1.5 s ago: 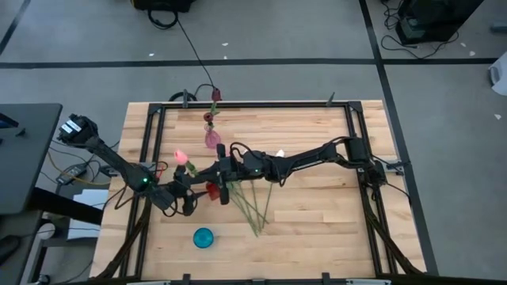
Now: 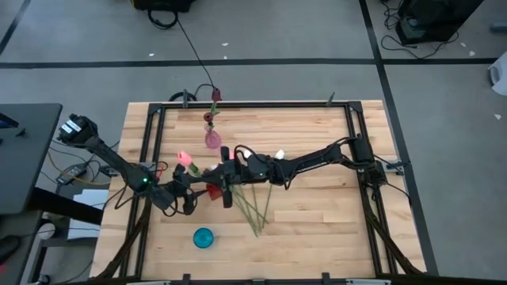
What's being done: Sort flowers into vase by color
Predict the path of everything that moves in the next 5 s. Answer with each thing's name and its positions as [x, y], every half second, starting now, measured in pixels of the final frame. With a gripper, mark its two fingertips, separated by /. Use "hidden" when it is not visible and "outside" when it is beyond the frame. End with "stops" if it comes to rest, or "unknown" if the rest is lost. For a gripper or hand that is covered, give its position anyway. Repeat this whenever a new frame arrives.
pink tulip: [196, 173] [204, 173] [212, 174] [219, 183] [218, 190] stops
pink tulip: [242, 188] [242, 188] [242, 188] [242, 188] [242, 188] [242, 188] [242, 188] [242, 188] [242, 188] [250, 184] [255, 181]
white tulip: [253, 188] [253, 188] [253, 188] [253, 188] [253, 188] [253, 188] [253, 188] [253, 188] [253, 188] [265, 183] [271, 180]
white tulip: [271, 187] [271, 187] [271, 187] [271, 187] [271, 187] [271, 187] [271, 187] [271, 187] [271, 187] [283, 185] [290, 184]
robot's left gripper: [205, 180]/[208, 190] [205, 184]/[207, 194] [205, 185]/[207, 196] [203, 184]/[205, 195] [202, 184]/[204, 195] [203, 184]/[204, 194] [203, 189]/[204, 199] stops
robot's right gripper: [198, 179]/[198, 177] [204, 185]/[205, 180] [216, 190]/[216, 182] [227, 189]/[228, 181] [236, 198]/[237, 190] [241, 187]/[243, 181] [240, 191]/[242, 184] [240, 189]/[243, 182] [245, 187]/[247, 180] [256, 186]/[257, 186] [259, 182]/[259, 181]

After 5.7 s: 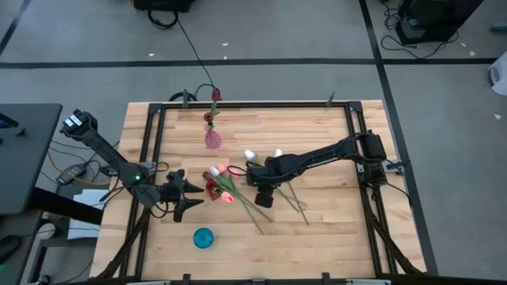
pink tulip: [264, 186] [266, 189] [250, 180] [233, 172] [220, 167] [211, 167] [202, 168] [200, 165] [207, 160] stops
robot's right gripper: [261, 190]/[263, 184] [265, 190]/[267, 185] [273, 188]/[273, 187] [251, 183]/[251, 183] [218, 170]/[218, 170] [200, 164]/[200, 164] [199, 168]/[199, 168] [202, 178]/[201, 177] [230, 178]/[230, 174] [238, 196]/[239, 189] [232, 192]/[235, 185]

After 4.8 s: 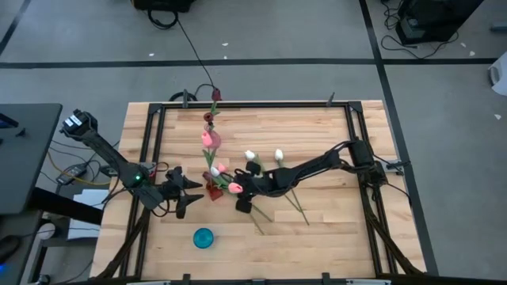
pink tulip: [239, 196] [246, 194] [252, 192] [258, 190] [251, 179] [243, 168] [230, 168] [215, 170] [203, 172] [198, 175] [194, 178]
white tulip: [238, 194] [242, 193] [247, 191] [252, 190] [252, 188] stops
robot's right gripper: [234, 191]/[236, 183] [235, 192]/[237, 185] [245, 192]/[247, 186] [251, 187]/[251, 186] [258, 176]/[258, 175] [241, 176]/[241, 175] [221, 165]/[221, 164] [204, 166]/[204, 165] [203, 175]/[202, 174] [217, 184]/[215, 177] [244, 186]/[244, 179]

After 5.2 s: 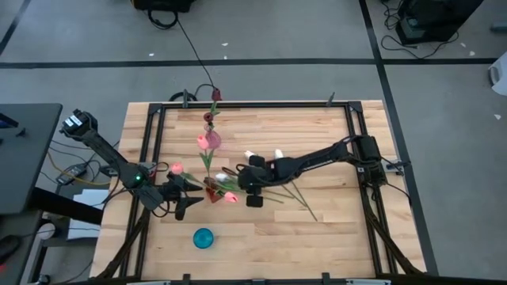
white tulip: [253, 186] [253, 186] [254, 185] [257, 183] [252, 180] [247, 178] [237, 186] [230, 216] [208, 238] [185, 251] [178, 248]
robot's left gripper: [202, 189]/[203, 198] [202, 191]/[203, 201] [200, 204]/[199, 213] [202, 206]/[200, 216] [202, 218]/[199, 229] [201, 220]/[198, 232] [201, 218]/[198, 230] [196, 225]/[192, 237] [194, 231]/[189, 242] [195, 234]/[192, 247] [195, 233]/[193, 245]
robot's right gripper: [244, 187]/[245, 181] [253, 189]/[254, 183] [259, 188]/[259, 187] [262, 184]/[262, 184] [256, 169]/[256, 168] [252, 184]/[252, 184] [241, 193]/[241, 193] [244, 228]/[244, 228] [204, 246]/[204, 246] [188, 251]/[188, 251] [186, 244]/[186, 244]

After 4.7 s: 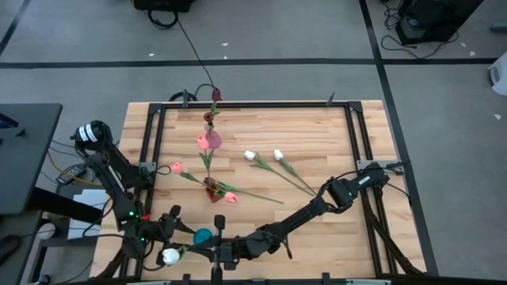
robot's left gripper: [195, 233]/[192, 246] [195, 234]/[192, 246] [191, 235]/[188, 248] [187, 229]/[184, 242] [186, 227]/[183, 240] [184, 219]/[183, 233] [189, 209]/[189, 222] [188, 199]/[189, 211] stops
robot's right gripper: [187, 248]/[187, 248] [189, 241]/[189, 240] [216, 240]/[217, 234] [232, 228]/[233, 222] [236, 214]/[236, 209] [254, 194]/[256, 189] [258, 175]/[259, 170] [281, 169]/[283, 165] [278, 180]/[281, 175] [274, 172]/[276, 167] [274, 173]/[276, 170]

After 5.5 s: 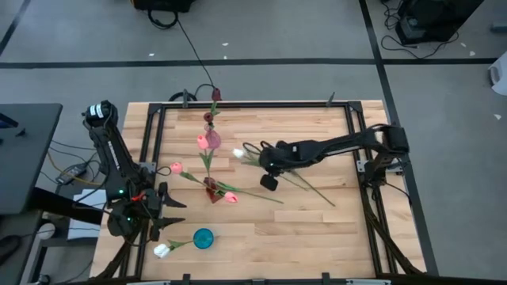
white tulip: [269, 169] [243, 160] [233, 173] [234, 194] [228, 218] [197, 246] [179, 246] [179, 240] [180, 235] [180, 230] [179, 226]
robot's right gripper: [266, 168]/[266, 168] [245, 162]/[245, 162] [236, 178]/[236, 177] [247, 205]/[247, 204] [233, 223]/[233, 222] [203, 246]/[203, 246] [182, 245]/[182, 245] [181, 239]/[181, 239] [183, 237]/[183, 236] [189, 235]/[188, 230] [199, 233]/[198, 224]

